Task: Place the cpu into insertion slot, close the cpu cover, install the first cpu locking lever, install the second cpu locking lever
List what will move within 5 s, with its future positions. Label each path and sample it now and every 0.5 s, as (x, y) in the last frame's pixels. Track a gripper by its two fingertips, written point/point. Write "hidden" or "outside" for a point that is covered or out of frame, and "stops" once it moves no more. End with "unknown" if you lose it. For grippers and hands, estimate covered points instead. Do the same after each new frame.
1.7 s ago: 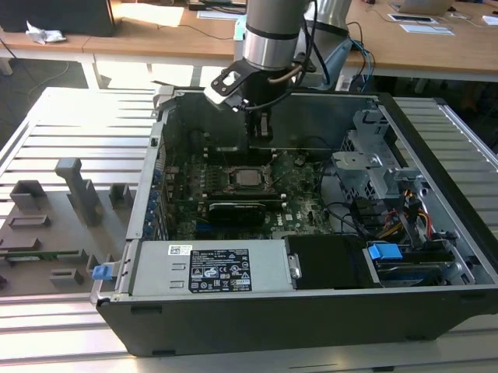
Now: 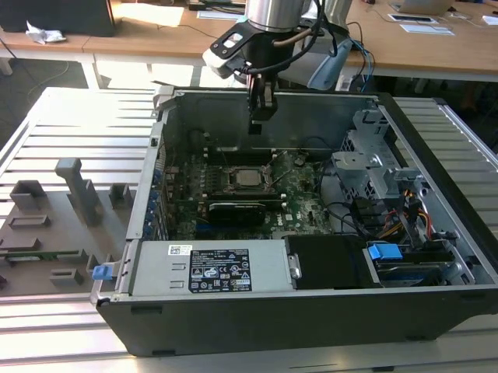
gripper: (254, 134)/(254, 134) (254, 134)/(254, 134) (254, 134)/(254, 134) (257, 134)/(257, 134) (267, 134)/(267, 134) (278, 134)/(278, 134) (294, 135)/(293, 134) (306, 135)/(306, 134) stops

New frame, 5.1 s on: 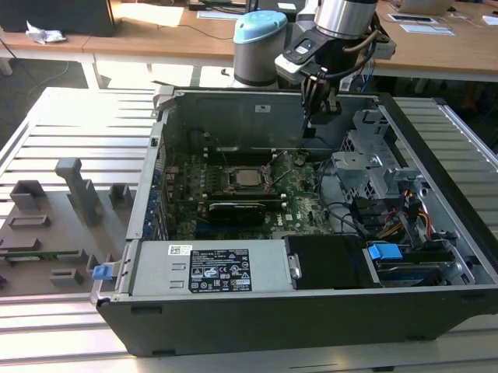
gripper: (308, 137)/(307, 137) (307, 139)/(307, 139) (306, 141)/(306, 141) (306, 143)/(306, 143) (305, 146)/(305, 146) (304, 149)/(304, 149) (303, 153)/(303, 153) (302, 157)/(302, 157) (301, 162)/(301, 161) (297, 164)/(297, 164) (291, 164)/(291, 164)

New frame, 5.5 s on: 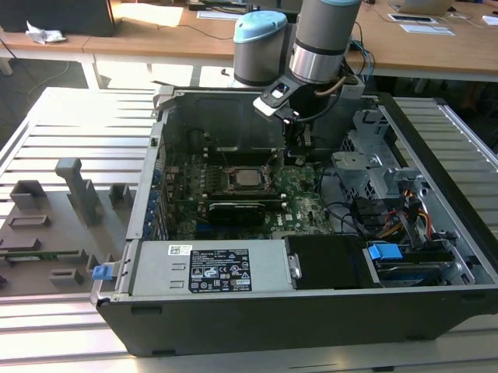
metal CPU socket cover: (275, 166) (273, 165) (271, 165) (269, 165) (266, 165) (264, 166) (261, 166) (258, 166) (256, 168) (254, 169) (252, 172)
gripper: (289, 164)/(289, 164) (287, 164)/(287, 164) (284, 164)/(284, 164) (279, 164)/(279, 164) (274, 164)/(274, 164) (270, 164)/(270, 164) (265, 164)/(265, 164) (261, 164)/(260, 164) (257, 165)/(257, 165) (253, 166)/(253, 166) (250, 169)/(250, 169)

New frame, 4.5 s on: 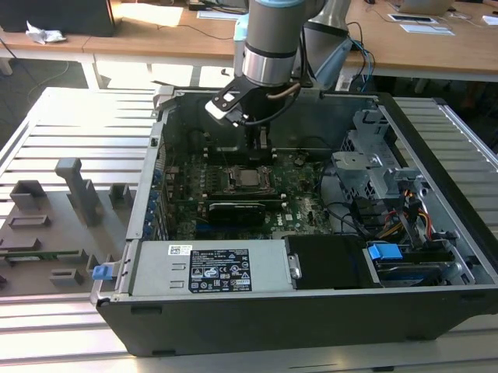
metal CPU socket cover: (254, 169) (252, 172) (250, 174) (250, 174) (250, 175) stops
gripper: (253, 166)/(253, 166) (250, 169)/(250, 169) (243, 173)/(243, 173) (237, 175)/(237, 175) (231, 177)/(231, 177) (230, 179)/(230, 179) (231, 178)/(231, 178) (231, 175)/(231, 175) (239, 175)/(239, 175) (250, 175)/(250, 175) (252, 169)/(252, 169)

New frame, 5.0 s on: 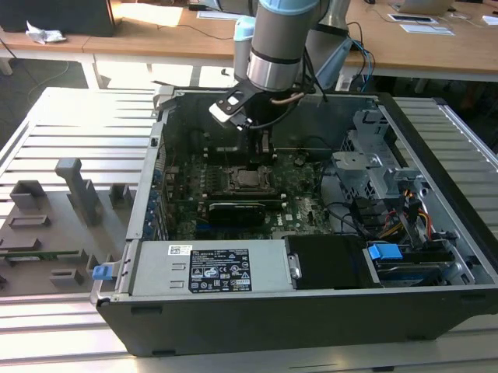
gripper: (252, 169)/(252, 169) (253, 158)/(253, 157) (254, 152)/(254, 152) (254, 152)/(254, 152) (254, 152)/(254, 152) (254, 152)/(254, 151) (254, 152)/(254, 152) (255, 152)/(255, 152) stops

